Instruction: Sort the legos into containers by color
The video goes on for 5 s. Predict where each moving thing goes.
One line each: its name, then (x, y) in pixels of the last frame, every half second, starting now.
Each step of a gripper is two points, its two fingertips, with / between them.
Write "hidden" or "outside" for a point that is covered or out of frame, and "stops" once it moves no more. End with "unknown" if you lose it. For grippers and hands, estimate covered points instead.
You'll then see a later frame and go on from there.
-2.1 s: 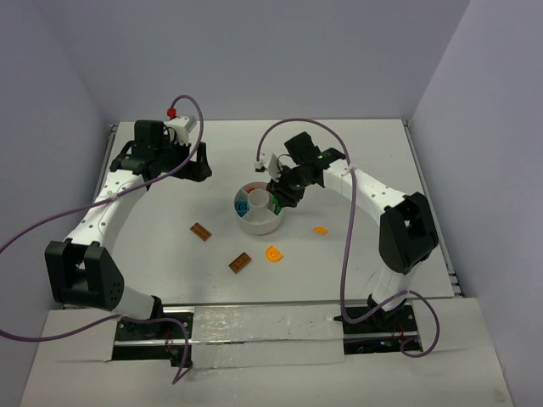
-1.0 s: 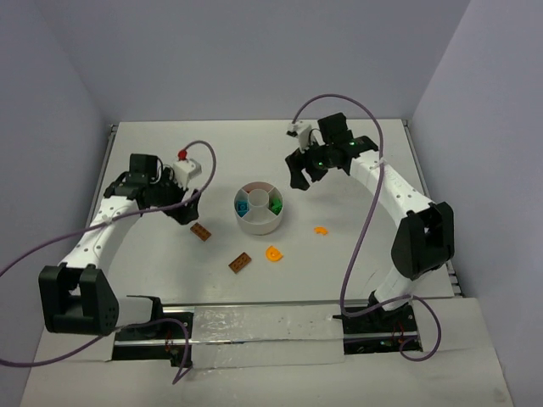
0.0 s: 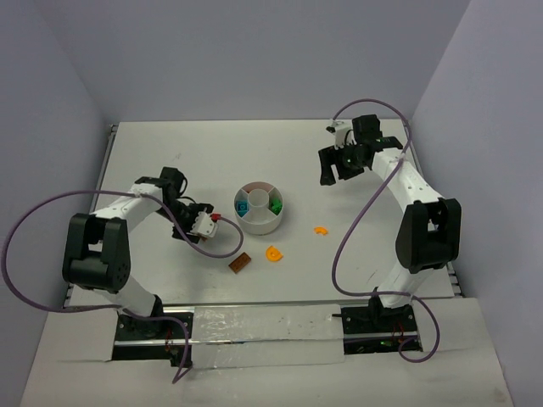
brown lego plate: (200, 231) hidden hidden hidden (247, 181) (256, 178) (259, 183) (259, 192) (258, 202) hidden hidden
robot's left gripper: (206, 222)/(198, 241) (207, 227)/(199, 240) (207, 236)/(200, 244) (224, 214)/(221, 224) (249, 174)/(252, 184) (257, 170)/(261, 178) (260, 176)/(263, 183) (258, 177)/(265, 191) (236, 182)/(244, 202) (232, 242)/(238, 261) (236, 252)/(244, 272)
robot's right gripper: (321, 183)/(340, 176) (324, 182)/(342, 175) (325, 182)/(343, 175) (325, 184)/(344, 177) (325, 183)/(343, 176) (325, 182)/(344, 175) (325, 182)/(344, 175) (326, 182)/(344, 175) (328, 186)/(347, 179) (340, 194)/(359, 185) (345, 197)/(365, 188)

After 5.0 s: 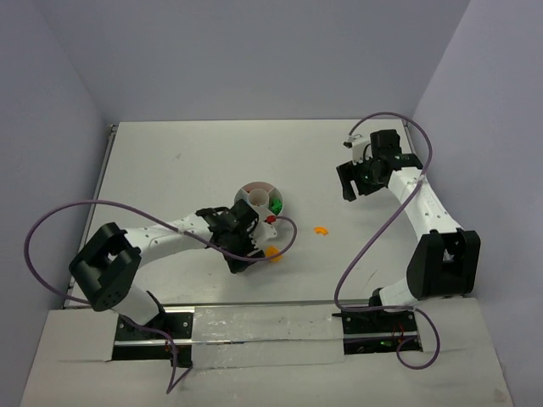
brown lego plate: hidden (239, 266) (240, 269) hidden (260, 193) (261, 189) (260, 193) (259, 198) stops
robot's left gripper: (235, 251)/(243, 271) (245, 258)/(250, 274) (251, 264)/(253, 274) (259, 184)/(266, 193) (262, 180)/(269, 186) (263, 177)/(269, 184) (261, 181)/(267, 188) (256, 166)/(269, 181) (209, 118)/(231, 133) (185, 138)/(206, 146) (184, 141)/(204, 148)
robot's right gripper: (345, 197)/(365, 188) (346, 200)/(367, 190) (346, 201)/(367, 192) (344, 201)/(364, 192) (344, 199)/(364, 190) (344, 197)/(364, 188) (344, 197)/(364, 188) (337, 201)/(356, 189) (321, 224)/(335, 211) (317, 230)/(326, 218) (316, 232)/(324, 221)

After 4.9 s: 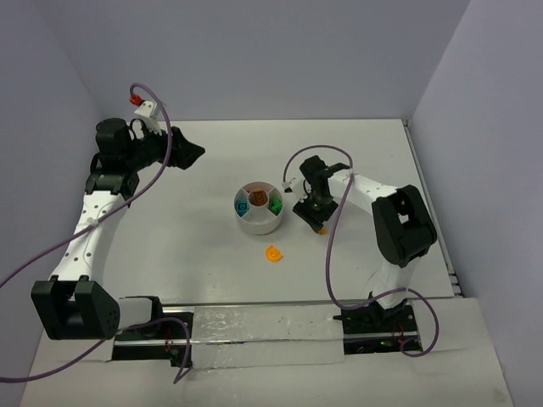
small curved orange lego: (321, 231) (321, 231) (323, 234) (305, 217) (280, 210) (267, 215) (262, 215) (263, 220) hidden hidden hidden
robot's left gripper: (184, 141)/(204, 148) (184, 143)/(204, 149) (184, 144)/(204, 150) (180, 144)/(202, 147) (176, 151)/(199, 151) (176, 154)/(199, 153) (176, 156)/(199, 155) (175, 156)/(199, 155) (173, 162)/(197, 161) (170, 171)/(195, 170) (168, 173)/(193, 171)
robot's right gripper: (316, 232)/(325, 220) (319, 236)/(326, 228) (324, 236)/(327, 233) (317, 210)/(320, 207) (281, 213)/(283, 210) (270, 218)/(272, 214) (266, 217)/(269, 213) (263, 217)/(269, 209) (281, 237)/(288, 226) (275, 264)/(289, 241) (265, 267)/(279, 245)

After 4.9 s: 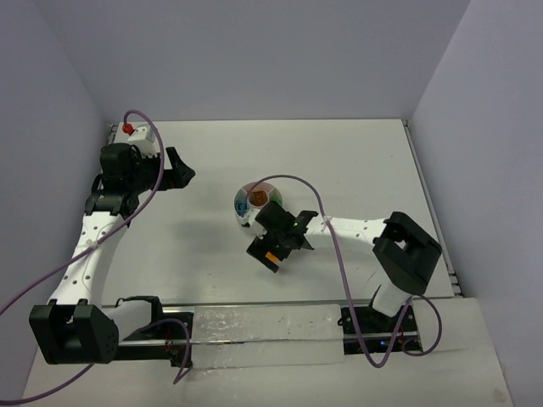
round orange lego: (274, 254) (273, 255) hidden hidden hidden hidden hidden hidden hidden (253, 216) (253, 216)
robot's left gripper: (169, 173)/(194, 171) (168, 173)/(193, 171) (168, 173)/(193, 171) (168, 173)/(193, 171) (168, 172)/(193, 171) (168, 171)/(193, 170) (168, 171)/(193, 170) (169, 172)/(194, 170) (168, 170)/(193, 169) (168, 164)/(193, 163) (168, 152)/(194, 150)
robot's right gripper: (268, 266)/(282, 244) (266, 266)/(277, 249) (267, 265)/(273, 255) (260, 244)/(267, 232) (253, 222)/(260, 211) (251, 216)/(258, 206) (250, 212)/(258, 202) (250, 213)/(259, 201) (250, 214)/(259, 201) (258, 188)/(280, 168) (318, 156)/(346, 148)

